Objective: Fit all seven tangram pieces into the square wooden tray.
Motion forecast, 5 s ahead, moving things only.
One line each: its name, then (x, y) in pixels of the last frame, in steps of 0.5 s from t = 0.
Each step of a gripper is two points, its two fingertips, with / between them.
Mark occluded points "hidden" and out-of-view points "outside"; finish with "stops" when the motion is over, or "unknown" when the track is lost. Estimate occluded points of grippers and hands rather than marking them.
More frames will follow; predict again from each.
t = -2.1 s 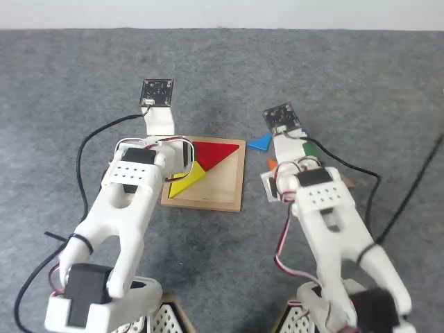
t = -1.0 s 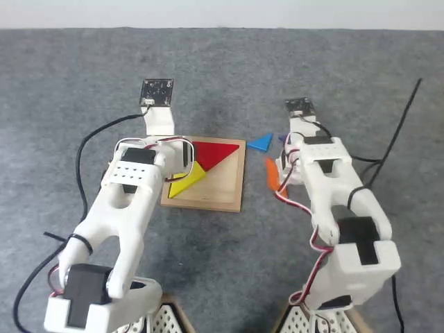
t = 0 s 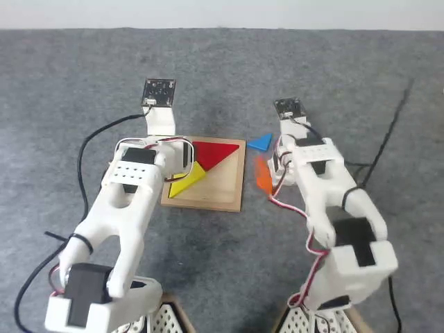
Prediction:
large yellow triangle: (185, 173) (185, 173) (185, 173) (185, 173) (185, 173) (184, 173) (184, 172) (182, 171) (180, 169) (178, 168) (177, 168)
orange parallelogram: (264, 176) (262, 178) hidden hidden hidden (262, 178) hidden hidden hidden (250, 186) (232, 173)
right gripper: (284, 173)/(271, 175) (302, 170)/(287, 171) (284, 173)/(266, 177) (272, 175)/(254, 181) (272, 177)/(255, 182) (269, 179)/(254, 185) (257, 187)/(245, 194) (254, 188)/(242, 196) (257, 185)/(245, 192) (257, 179)/(243, 183) (241, 169)/(227, 167)

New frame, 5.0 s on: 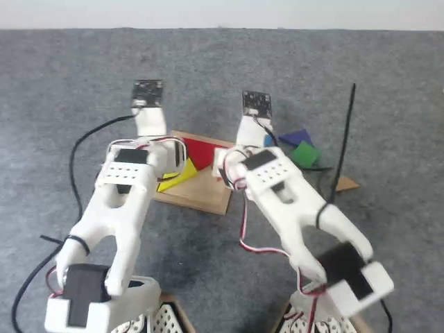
square wooden tray: (196, 173) (203, 175) (215, 178) (214, 178) (213, 178) (213, 178) (213, 178) (213, 178) (217, 179) (224, 181) (232, 182)
large red triangle: (202, 152) (209, 154) (220, 157) (220, 157) (220, 157) (220, 157) (220, 157) (220, 157) (223, 158) (228, 160) (235, 161)
large yellow triangle: (177, 168) (183, 170) (194, 173) (194, 173) (194, 173) (194, 173) (194, 173) (194, 173) (198, 175) (205, 178) (212, 180)
orange parallelogram: (232, 173) (223, 176) (230, 183) (230, 183) (231, 184) (235, 180) (237, 175) (237, 175) (241, 175) (248, 176) (255, 177)
left gripper: (153, 168)/(161, 167) (134, 164)/(142, 162) (126, 162)/(134, 158) (127, 162)/(135, 158) (127, 162)/(135, 158) (127, 162)/(135, 158) (127, 161)/(135, 157) (131, 152)/(139, 150) (148, 157)/(156, 156) (173, 174)/(180, 175) (172, 160)/(179, 159)
right gripper: (241, 169)/(227, 167) (232, 170)/(218, 168) (233, 175)/(219, 172) (245, 171)/(233, 168) (244, 175)/(232, 173) (258, 176)/(247, 174) (275, 172)/(265, 171) (300, 177)/(290, 175) (324, 183)/(314, 180) (339, 190)/(329, 187) (352, 195)/(342, 192)

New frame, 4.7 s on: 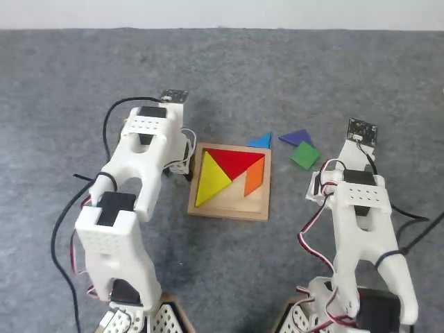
left gripper: (182, 178)/(189, 180) (165, 152)/(172, 150) (151, 143)/(158, 140) (148, 143)/(156, 140) stops
right gripper: (342, 191)/(332, 189) (350, 185)/(340, 184) (331, 148)/(319, 150) (341, 165)/(327, 163) (350, 183)/(335, 176) (352, 186)/(339, 175) (352, 186)/(341, 176) (347, 181)/(336, 172) (281, 169)/(269, 167) (247, 167)/(234, 167) (245, 171)/(231, 170)

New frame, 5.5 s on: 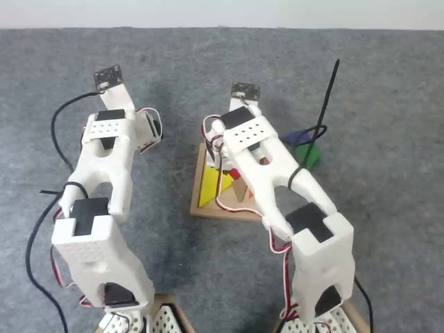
green square: (305, 155) (305, 155) (305, 155) hidden (305, 155) hidden hidden (306, 155) (297, 155) (257, 163) (245, 178)
right gripper: (243, 176)/(228, 173) (224, 186)/(210, 185) (223, 183)/(208, 183) (275, 148)/(260, 147) (305, 149)/(288, 143) (314, 156)/(296, 147) (314, 159)/(296, 149) (315, 159)/(297, 150) (306, 157)/(289, 150) (267, 160)/(249, 159) (254, 172)/(239, 180)

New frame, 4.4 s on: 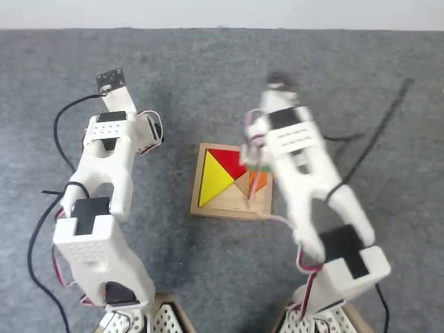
green square: (259, 160) (247, 175) (235, 191) (233, 194) stops
right gripper: (269, 157)/(251, 155) (256, 170)/(241, 176) (243, 182)/(230, 197) (241, 184)/(228, 202) (244, 182)/(231, 199) (249, 178)/(237, 193) (259, 171)/(246, 185) (268, 165)/(255, 178) (300, 137)/(287, 150) (307, 133)/(296, 148) (306, 134)/(297, 149)

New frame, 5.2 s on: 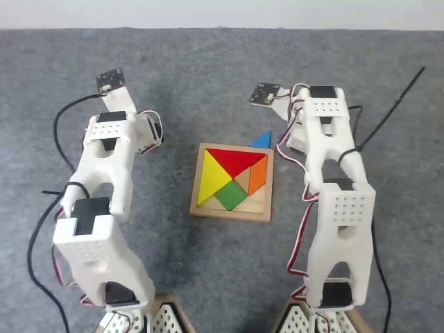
purple triangle: hidden hidden hidden (282, 162) (252, 183) (244, 191) (243, 186) (240, 185) (245, 194) (251, 200) (253, 202)
right gripper: (305, 135)/(298, 150) (302, 138)/(294, 152) (299, 141)/(291, 155) (286, 153)/(273, 160) (255, 177)/(240, 178) (249, 185)/(234, 185) (251, 181)/(233, 174) (254, 185)/(234, 174) (256, 192)/(237, 180) (257, 194)/(238, 182) (284, 144)/(264, 140)

